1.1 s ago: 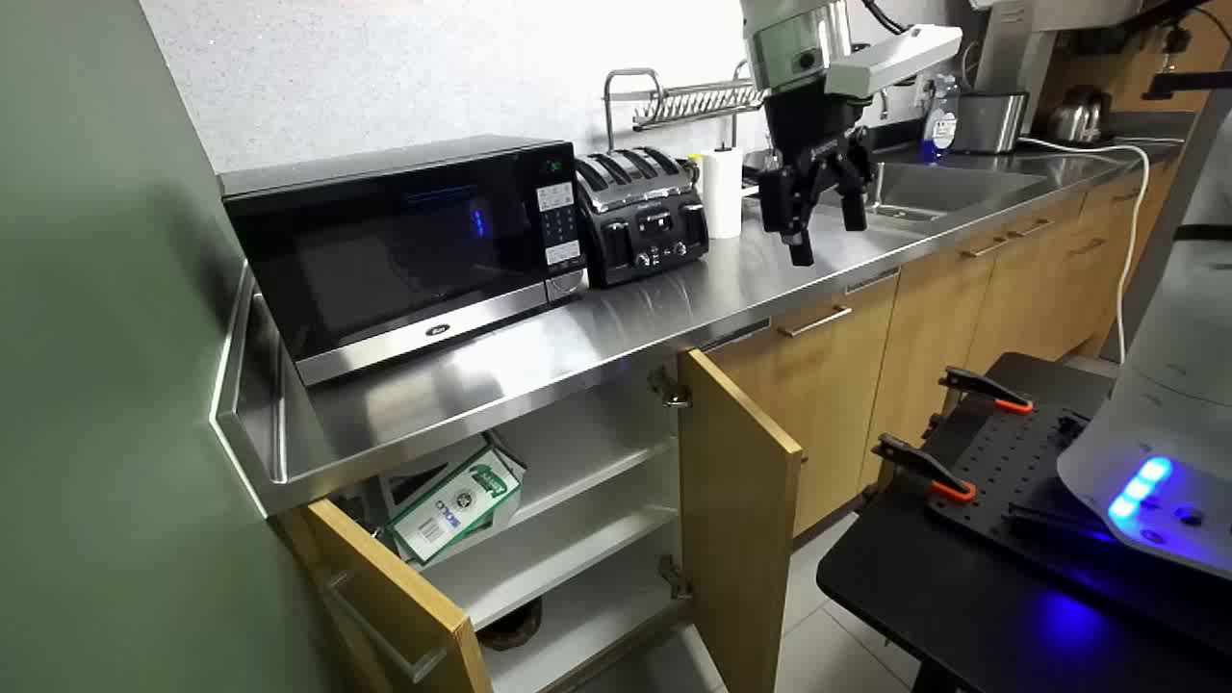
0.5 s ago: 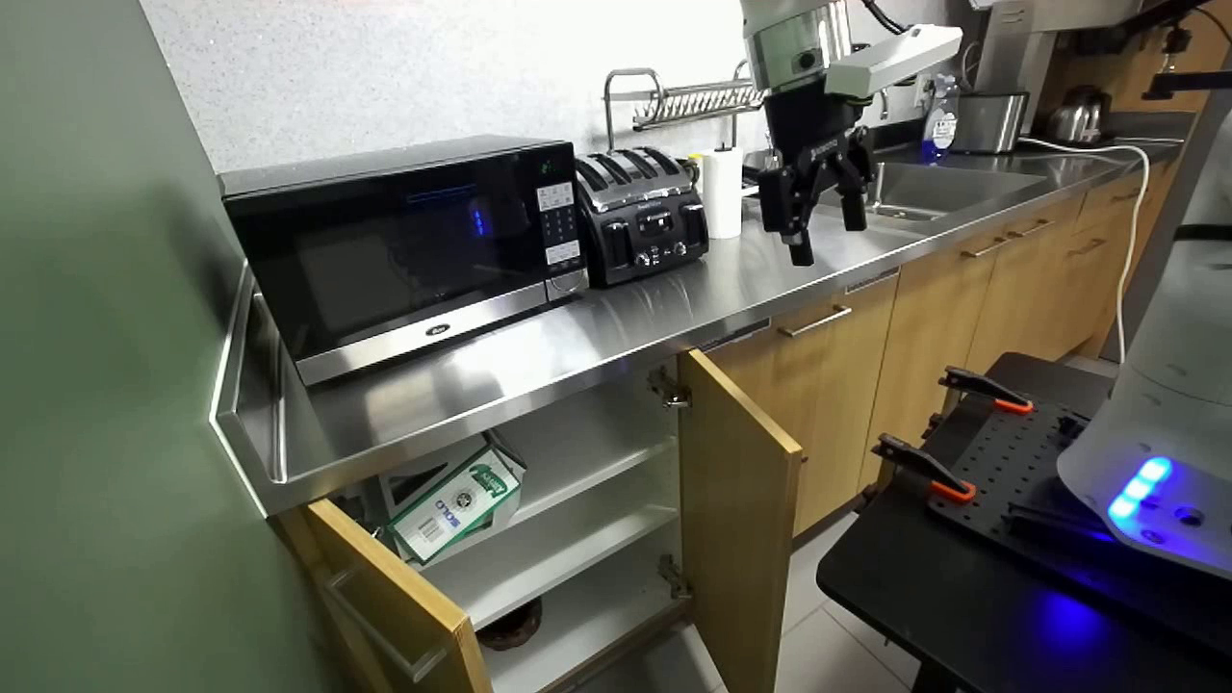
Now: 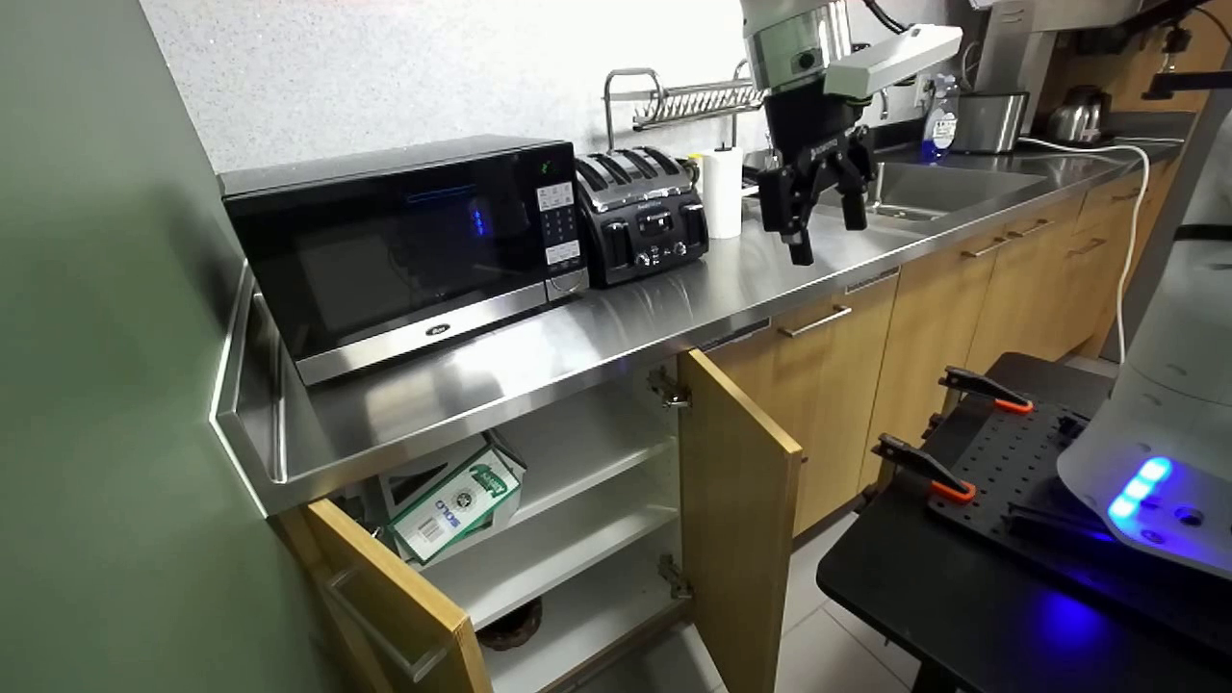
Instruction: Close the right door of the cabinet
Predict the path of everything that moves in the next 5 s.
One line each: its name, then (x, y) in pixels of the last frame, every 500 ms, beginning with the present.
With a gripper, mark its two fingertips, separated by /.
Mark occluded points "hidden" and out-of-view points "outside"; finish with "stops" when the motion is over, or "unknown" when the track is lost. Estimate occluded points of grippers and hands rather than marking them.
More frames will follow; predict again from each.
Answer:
wooden cabinet door with metal handle: (737, 526) (737, 526) (737, 526) (737, 526) (737, 526) (737, 526) (737, 526) (737, 526) (735, 527) (724, 530) (694, 532)
gripper: (850, 231)/(802, 262) (883, 256)/(820, 277) (870, 269)/(803, 274) (872, 272)/(805, 272) (875, 315)/(811, 298) (856, 335)/(795, 311) (847, 340)/(796, 319) (818, 372)/(803, 364) (787, 402)/(786, 402) (746, 422)/(745, 422) (727, 431)/(727, 431)

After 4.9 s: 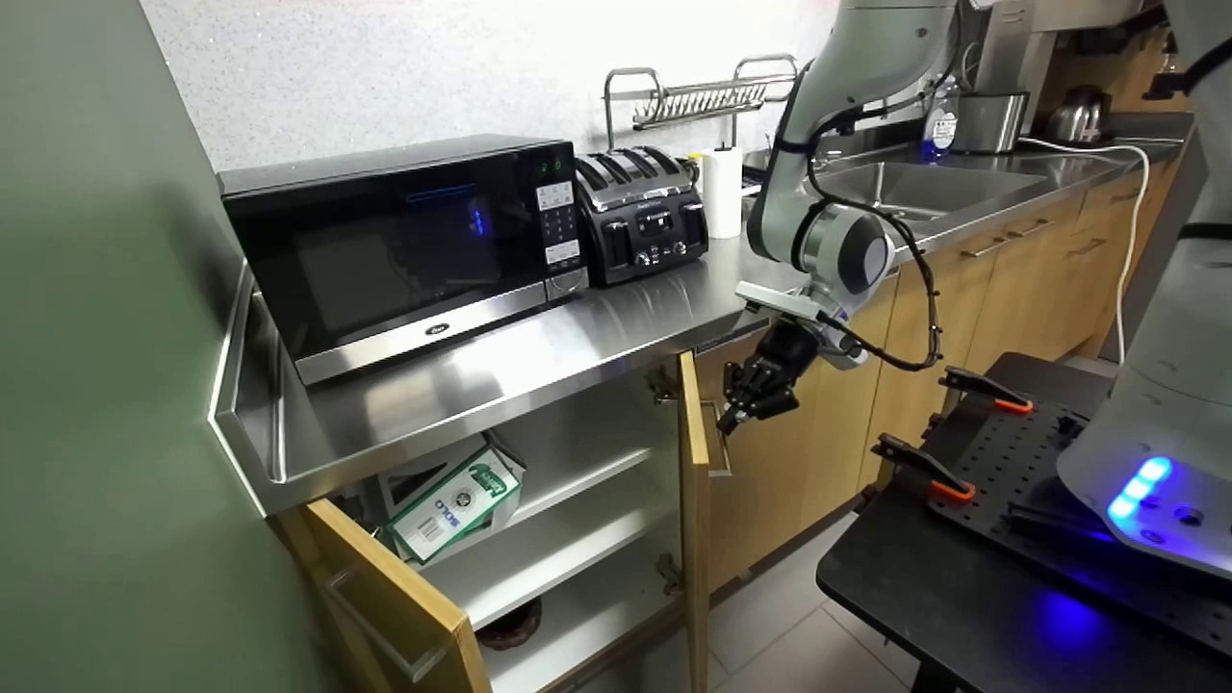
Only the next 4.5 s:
wooden cabinet door with metal handle: (695, 531) (690, 533) (660, 533) (633, 528) (627, 524) (623, 518) stops
gripper: (726, 432)/(726, 432) (721, 431)/(721, 430) (661, 439)/(661, 439) (609, 440)/(609, 440) (604, 434)/(604, 434) (627, 393)/(627, 393) (629, 412)/(629, 411) (655, 391)/(655, 391) (664, 350)/(664, 350) (676, 342)/(673, 341)

